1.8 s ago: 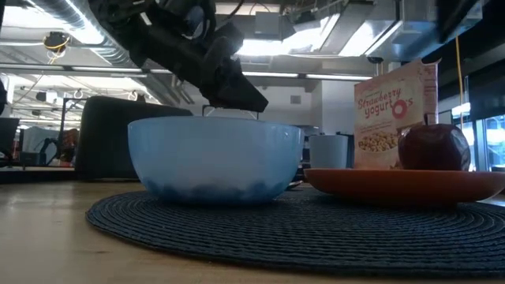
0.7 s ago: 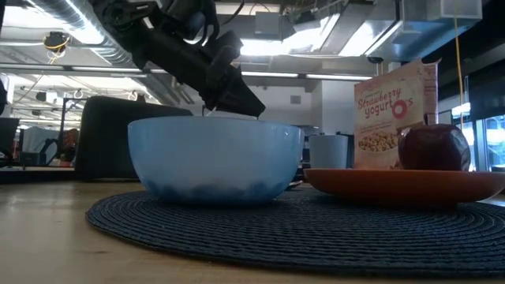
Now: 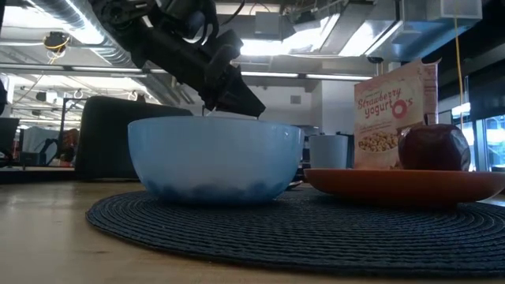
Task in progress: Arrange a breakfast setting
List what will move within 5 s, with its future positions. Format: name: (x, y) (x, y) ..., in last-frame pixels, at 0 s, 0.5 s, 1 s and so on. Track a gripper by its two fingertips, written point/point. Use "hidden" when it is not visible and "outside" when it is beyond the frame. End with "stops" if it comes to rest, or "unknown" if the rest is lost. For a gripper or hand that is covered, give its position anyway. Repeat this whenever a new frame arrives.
teal translucent tumbler: hidden hidden (494, 63) (402, 78) (355, 113) (339, 129) (338, 132) (337, 136) stops
orange plate: (409, 186) (409, 186) (409, 186) (409, 186) (409, 186) (409, 186) (420, 187) (430, 189) (436, 190) stops
dark red apple: (434, 151) (434, 151) (434, 151) (434, 151) (434, 151) (434, 151) (444, 151) (456, 150) (462, 150) stops
robot's left gripper: (260, 113)/(264, 110) (260, 113)/(264, 110) (261, 111)/(265, 108) (260, 112)/(264, 109) (260, 114)/(263, 111) (259, 116)/(262, 113) (252, 122)/(256, 121) (246, 132)/(250, 129) (237, 141)/(241, 139) (237, 141)/(241, 139) (241, 135)/(246, 134)
robot's right gripper: outside outside outside (412, 54)/(412, 54) (364, 89)/(364, 89) (346, 104)/(346, 104) (344, 109)/(344, 109) (349, 113)/(349, 113) (342, 111)/(345, 115) (331, 85)/(335, 94) (339, 49)/(343, 58)

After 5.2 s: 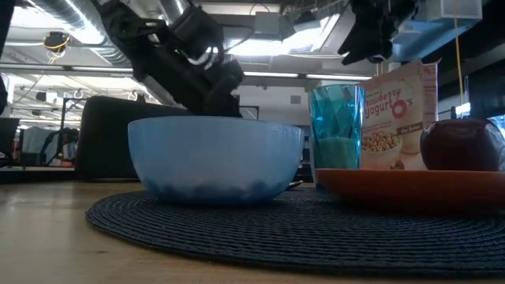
light blue bowl: (215, 160) (215, 160) (216, 160) (218, 160) (218, 160) (218, 160) (225, 160) (241, 160) (246, 159) stops
purple-handled spoon: (254, 186) (254, 186) (254, 186) (254, 186) (217, 179) (180, 171) (149, 163) (154, 160) (158, 169) (153, 183) (150, 190)
robot's left gripper: (250, 144)/(254, 142) (264, 162)/(269, 161) (264, 184)/(269, 183) (262, 187)/(266, 187) (254, 190)/(257, 189) (215, 172)/(217, 172) (175, 177)/(179, 177) (193, 165)/(198, 164) (183, 172)/(190, 171) (175, 181)/(189, 178) (165, 141)/(181, 138)
robot's right gripper: (339, 54)/(343, 63) (341, 63)/(345, 69) (342, 64)/(345, 69) (343, 65)/(346, 70) (345, 66)/(347, 71) (346, 67)/(348, 72) (347, 69)/(349, 73) (347, 69)/(349, 73) (347, 68)/(349, 73) (347, 68)/(349, 73) (341, 63)/(344, 68)

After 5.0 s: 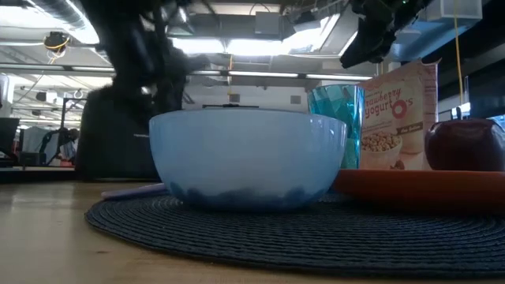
robot's left gripper: (165, 141)/(181, 138) (239, 67)/(247, 62) (249, 36)/(250, 30) (192, 40)/(191, 35) (163, 38)/(160, 34) (146, 47)/(143, 42) (143, 55)/(140, 50) (141, 58)/(138, 54) (132, 74)/(132, 74) stops
robot's right gripper: (341, 63)/(344, 68) (335, 43)/(337, 49) (357, 5)/(350, 18) outside/(385, 12) (420, 5)/(405, 22) (404, 48)/(392, 62) (406, 49)/(393, 64) (405, 51)/(393, 66) (404, 51)/(394, 63) (398, 63)/(397, 64) (393, 77)/(392, 78)

